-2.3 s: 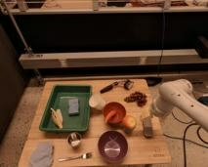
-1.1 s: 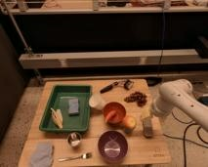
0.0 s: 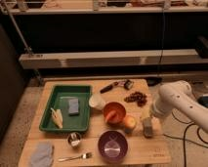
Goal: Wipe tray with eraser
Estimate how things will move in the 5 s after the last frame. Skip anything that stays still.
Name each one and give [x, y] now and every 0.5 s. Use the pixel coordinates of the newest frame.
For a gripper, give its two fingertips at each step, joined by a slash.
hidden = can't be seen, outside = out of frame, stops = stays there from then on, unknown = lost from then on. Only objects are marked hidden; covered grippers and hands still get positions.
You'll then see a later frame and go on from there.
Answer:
dark grey eraser: [148, 127] [148, 127] [148, 127] [148, 127] [148, 127] [147, 128] [146, 127] [153, 123] [159, 108] [144, 100] [125, 95]
robot's right gripper: [160, 120]/[141, 120] [160, 120]/[141, 120] [164, 123]/[144, 121] [160, 124]/[141, 123] [157, 125]/[139, 124] [154, 126]/[137, 126] [147, 126]/[143, 126] [151, 122]/[150, 122] [159, 107]/[157, 107] [145, 94]/[143, 94] [120, 93]/[119, 93]

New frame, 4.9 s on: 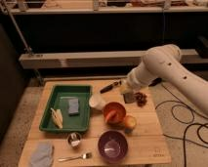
dark grey eraser: [128, 94] [114, 96] [114, 96] [102, 92] [77, 92] [69, 98] [69, 100] [76, 102] [83, 104] [85, 105] [80, 100]
robot's right gripper: [125, 92]/[124, 92] [113, 94]/[111, 94] [112, 94]/[111, 94] [100, 90]/[99, 91] [75, 91]/[74, 92] [66, 98]/[65, 99] [67, 99]/[65, 100] [73, 101]/[72, 102] [84, 104]/[83, 105] [85, 105]/[83, 105] [78, 100]/[77, 101]

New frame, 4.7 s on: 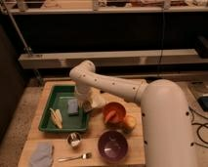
dark grey eraser: [85, 105] [76, 97] [82, 102] [82, 101] [81, 102] [81, 103] [83, 104] [83, 104] [81, 104] [74, 103] [71, 104]
green tray: [66, 109] [66, 109] [66, 109] [66, 109] [66, 109] [67, 108] [69, 108] stops
blue sponge: [73, 107] [73, 107] [73, 107] [73, 107] [73, 107] [73, 107] [75, 107] [76, 106] [73, 106] [66, 105] [62, 106]
banana peel: [56, 118] [56, 118] [56, 118] [56, 118] [56, 118] [57, 118] [59, 118] stops
robot's right gripper: [84, 104]/[82, 105] [76, 99]/[74, 99] [81, 102]/[80, 102] [81, 101]/[80, 101] [79, 101]/[78, 101] [80, 102]/[79, 102] [82, 103]/[81, 104] [83, 104]/[82, 104] [80, 104]/[79, 104] [72, 102]/[71, 102] [68, 104]/[67, 104]

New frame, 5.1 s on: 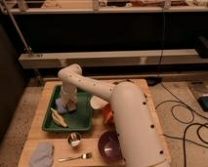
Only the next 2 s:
dark grey eraser: [70, 105] [70, 107] [73, 113] [78, 113] [85, 110]
robot's right gripper: [68, 104]/[67, 104] [67, 107]/[66, 107] [71, 113]/[70, 114] [75, 113]/[74, 114] [83, 108]/[82, 109]

